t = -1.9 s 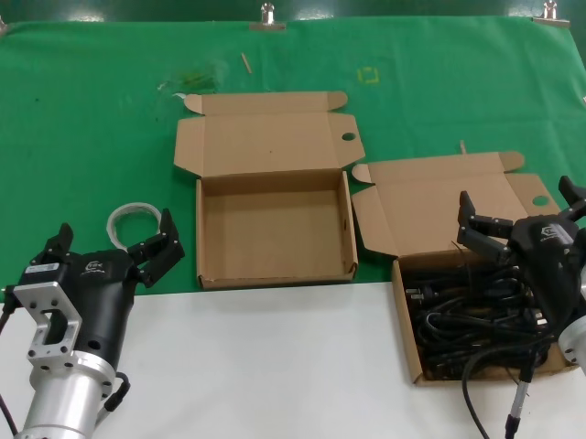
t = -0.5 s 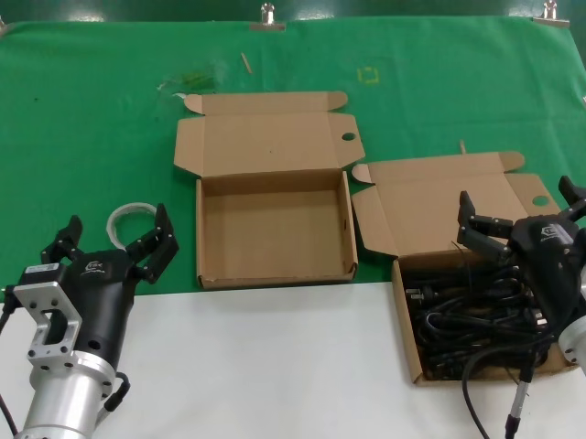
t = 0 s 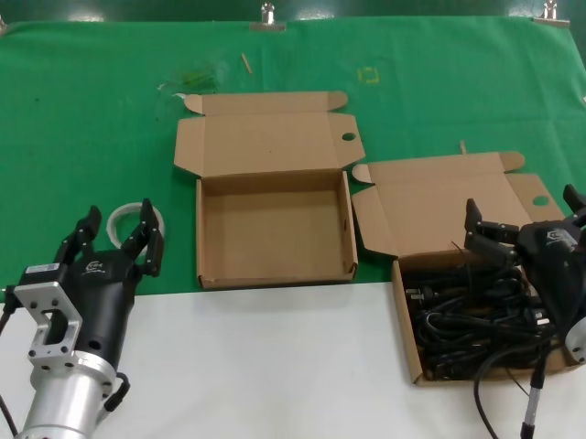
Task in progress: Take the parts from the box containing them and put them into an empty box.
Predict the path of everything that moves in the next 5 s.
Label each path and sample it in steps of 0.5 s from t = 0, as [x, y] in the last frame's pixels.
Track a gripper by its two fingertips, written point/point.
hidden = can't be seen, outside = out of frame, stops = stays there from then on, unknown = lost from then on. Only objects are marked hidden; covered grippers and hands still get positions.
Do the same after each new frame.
robot's left gripper: [94, 210]/[145, 203] [108, 205]/[132, 202] [116, 203]/[124, 202] stops
robot's right gripper: [471, 204]/[564, 190] [466, 202]/[552, 166] [484, 216]/[548, 144] [526, 270]/[541, 176] [576, 330]/[554, 235] [584, 389]/[547, 295] [569, 375]/[536, 285] [563, 362]/[534, 276] [545, 343]/[523, 269] [537, 330]/[521, 275] [527, 312]/[521, 290]

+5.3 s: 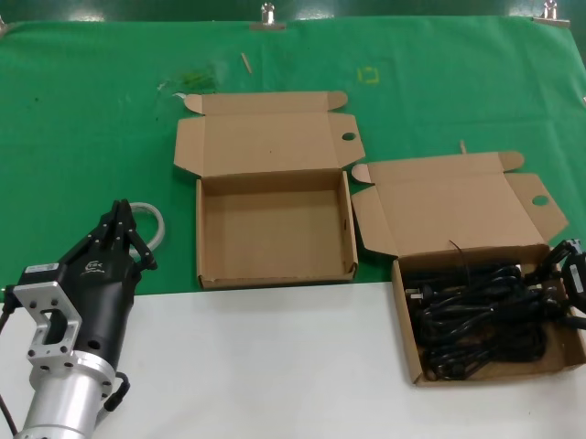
bundled black power cord: [485, 314] [472, 281] [446, 250] [371, 230] [309, 222] [284, 222] [280, 224] [283, 233] [284, 238] [284, 242] [285, 245]
robot's right gripper: [529, 308]/[524, 291] [525, 282]/[520, 264] [490, 247]/[487, 229] [416, 227]/[413, 210] [352, 221]/[349, 205] [319, 217]/[317, 201] [321, 222]/[319, 207] [324, 230]/[321, 215] [321, 234]/[318, 218] [322, 242]/[318, 215] [336, 234]/[329, 188]

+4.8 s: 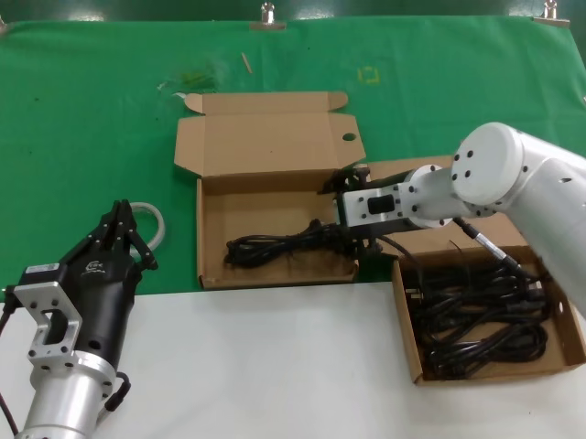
robot's left gripper: [116, 203]/[124, 202] [116, 203]/[124, 202] [116, 203]/[124, 202] [114, 204]/[126, 202] [103, 207]/[137, 202] [84, 214]/[153, 205] [72, 221]/[162, 209] [68, 224]/[165, 211] stops
robot's right gripper: [329, 239]/[323, 203] [348, 232]/[340, 169] [363, 227]/[356, 146] [364, 228]/[357, 145] [344, 229]/[346, 145] [313, 223]/[339, 139] [315, 207]/[367, 134] [351, 193]/[425, 139] [416, 191]/[506, 163] [455, 196]/[550, 181] [455, 196]/[550, 181]

